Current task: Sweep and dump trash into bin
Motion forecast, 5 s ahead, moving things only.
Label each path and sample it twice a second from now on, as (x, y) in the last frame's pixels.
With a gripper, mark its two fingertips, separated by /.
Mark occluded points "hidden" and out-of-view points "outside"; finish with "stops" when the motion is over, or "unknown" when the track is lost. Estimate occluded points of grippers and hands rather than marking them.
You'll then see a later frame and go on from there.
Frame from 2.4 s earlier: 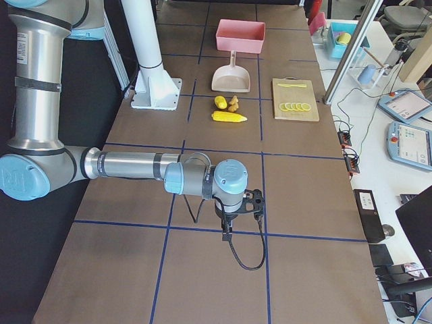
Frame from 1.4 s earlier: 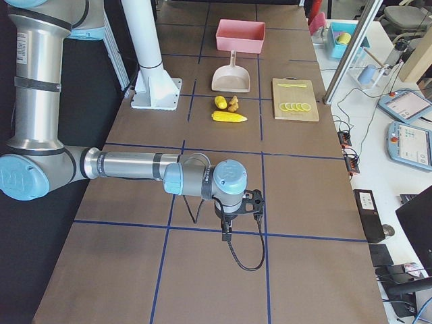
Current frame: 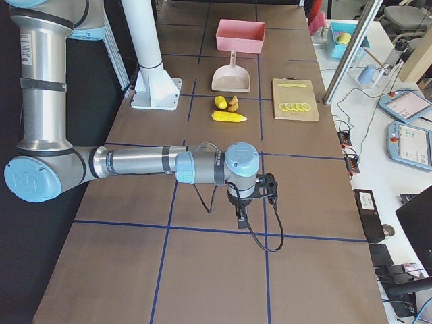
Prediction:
hand brush with dark bristles: hidden hidden hidden (216, 176) (216, 176) (216, 176) (216, 176) (216, 176) (217, 172) (218, 166) (220, 160)
robot's left gripper: outside/(254, 3) (258, 6)/(250, 9) (253, 17)/(243, 19) (249, 22)/(239, 23) (249, 22)/(239, 24) (248, 24)/(238, 26) (248, 24)/(237, 26) (248, 25)/(237, 26) (248, 25)/(237, 26) (248, 25)/(236, 26) (244, 34)/(231, 35)
robot's right gripper: (238, 200)/(241, 224) (242, 194)/(246, 218) (243, 175)/(243, 197) (227, 157)/(223, 176) (212, 154)/(208, 172) (203, 165)/(200, 181) (200, 166)/(198, 181) (200, 170)/(199, 180) (200, 173)/(199, 179) (201, 168)/(200, 173) (203, 159)/(203, 163)

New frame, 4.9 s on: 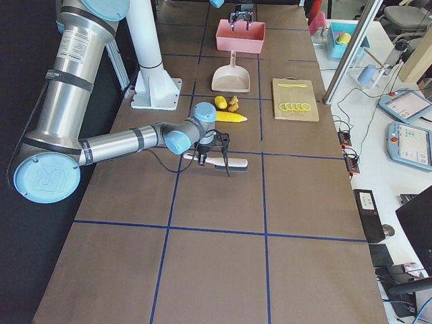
hand brush with dark bristles: (219, 162) (224, 153) (228, 144) (231, 138) (231, 135) (232, 132) (232, 132) (232, 131) (231, 123) (229, 121) (227, 119)
robot's left gripper: (247, 31)/(234, 32) (236, 46)/(223, 45) (233, 56)/(220, 55) (237, 59)/(223, 58) (238, 61)/(224, 60) (236, 63)/(223, 61) (235, 63)/(224, 63) (236, 62)/(232, 63) (238, 62)/(234, 62) (236, 61)/(231, 62) (230, 63)/(225, 63)
robot's right gripper: (203, 161)/(202, 166) (207, 154)/(206, 158) (212, 142)/(212, 146) (215, 132)/(214, 137) (215, 132)/(215, 136) (215, 131)/(215, 135) (215, 131)/(214, 135) (215, 130)/(215, 134) (214, 124)/(214, 128) (212, 119)/(212, 122) (211, 118)/(211, 122)

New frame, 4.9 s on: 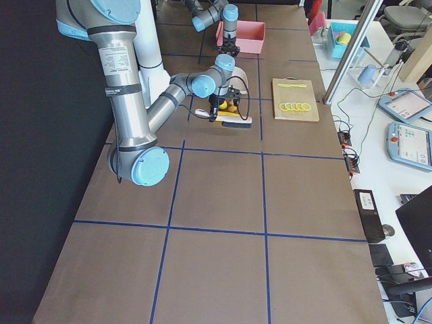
hand brush with dark bristles: (227, 119) (226, 118) (224, 118) (223, 114) (222, 107) (222, 100) (221, 94) (221, 88) (221, 83) (224, 82) (226, 81)
yellow corn cob: (229, 117) (229, 116) (229, 116) (229, 112) (228, 104) (227, 98) (227, 92) (226, 87) stops
yellow toy potato: (222, 103) (222, 103) (222, 103) (222, 101) (222, 95) (220, 90) (218, 84) (217, 78) stops
tan ginger root: (232, 105) (233, 105) (233, 105) (235, 102) (237, 96) (236, 91) (235, 86) (232, 80) (226, 75) stops
robot's right gripper: (211, 118)/(211, 121) (210, 117)/(210, 121) (209, 118)/(209, 121) (208, 113)/(208, 116) (208, 107)/(208, 109) (206, 99)/(206, 102) (207, 93)/(207, 96) (206, 86)/(206, 88) (207, 83)/(207, 86) (209, 83)/(209, 86) (211, 81)/(211, 84)

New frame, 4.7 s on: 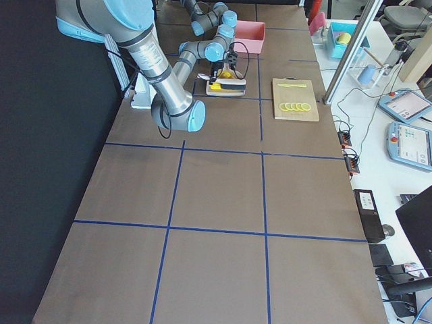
hand brush with dark bristles: (225, 82) (227, 80) (230, 81) (232, 85) (233, 90) (235, 94) (238, 97) (241, 102) (242, 108) (242, 116) (238, 129)
beige dustpan: (225, 80) (225, 80) (225, 81) (227, 78) (230, 74) (233, 68) (238, 54) (234, 39) (234, 28) (237, 18) (243, 11)
yellow corn cob: (225, 86) (225, 86) (225, 87) (227, 84) (230, 80) (233, 74) (237, 59) (234, 45) (233, 33) (236, 23) (242, 16)
yellow toy potato: (218, 76) (218, 76) (218, 77) hidden hidden hidden hidden (225, 34) (226, 26) (229, 16) (235, 9)
tan ginger root: (226, 75) (226, 75) (226, 76) (228, 74) (231, 71) (233, 68) hidden (232, 32) (233, 24) (237, 15) (243, 8)
robot's left gripper: (228, 67)/(223, 67) (228, 67)/(223, 67) (228, 68)/(223, 68) (226, 71)/(222, 70) (228, 68)/(223, 68) (234, 62)/(229, 61) (236, 48)/(231, 48) (232, 34)/(227, 34) (232, 20)/(227, 20) (236, 11)/(231, 11) (243, 5)/(238, 5)
robot's right gripper: (210, 82)/(210, 85) (212, 80)/(212, 83) (215, 80)/(215, 83) (216, 83)/(216, 86) (216, 88)/(216, 92) (219, 94)/(218, 97) (222, 97)/(221, 100) (224, 101)/(223, 104) (226, 105)/(225, 109) (225, 114)/(224, 117) (220, 129)/(220, 132)

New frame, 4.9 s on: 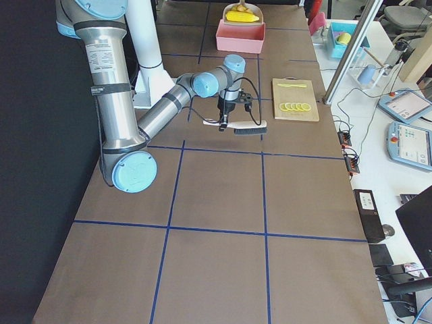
hand brush with dark bristles: (239, 126) (235, 135) (230, 145) (228, 150) (227, 150) (227, 151) (227, 151) (227, 151) (226, 151) (225, 155) (223, 160)
beige dustpan: (243, 11) (243, 9) (244, 6) (244, 4) (245, 4) (247, 4) (248, 3) (248, 2) (250, 2) (252, 2) (255, 2)
yellow corn cob: (242, 17) (242, 14) (243, 11) (243, 15) (244, 26) (245, 37) hidden hidden hidden hidden hidden
yellow toy potato: (235, 10) (235, 7) (235, 4) (237, 2) (239, 2) (242, 1) (243, 2) (243, 3) (239, 26) (238, 37) (238, 37)
tan ginger root: (243, 9) (243, 6) (244, 3) (245, 3) (247, 4) (249, 6) hidden hidden (257, 39) stops
robot's left gripper: (241, 6)/(236, 6) (246, 1)/(241, 1) outside outside outside outside outside outside outside outside outside
robot's right gripper: (222, 124)/(222, 128) (212, 140)/(212, 144) (210, 149)/(210, 153) (210, 150)/(210, 154) (210, 150)/(210, 154) (209, 151)/(209, 155) (208, 152)/(209, 156) (208, 151)/(209, 155) (208, 151)/(209, 155) (206, 155)/(206, 159) (204, 163)/(204, 167)

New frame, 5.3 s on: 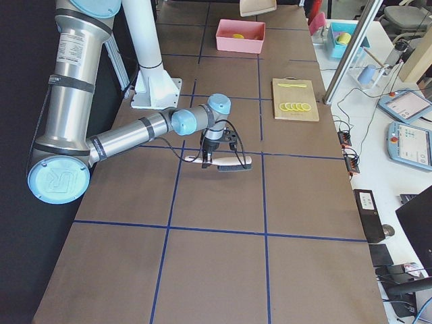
hand brush with dark bristles: (222, 163) (221, 169) (220, 176) (218, 180) (214, 178) stops
beige dustpan: (257, 2) (256, 10) (255, 19) (254, 26) (252, 30) (248, 35) (243, 45) (238, 55) (233, 64) (231, 72) (231, 76)
robot's left gripper: outside outside (252, 6)/(247, 7) (249, 14)/(244, 15) (247, 19)/(242, 19) (245, 22)/(240, 22) (240, 29)/(235, 29) (236, 38)/(231, 38) (232, 51)/(228, 51) (232, 60)/(227, 61) (232, 62)/(227, 62)
robot's right gripper: (203, 164)/(204, 168) (204, 171)/(204, 176) (202, 178)/(202, 182) (201, 177)/(200, 181) (202, 174)/(201, 179) (203, 168)/(202, 181) (208, 159)/(207, 176) (217, 157)/(216, 174) (221, 157)/(220, 174) (224, 154)/(223, 171) (224, 154)/(223, 171)

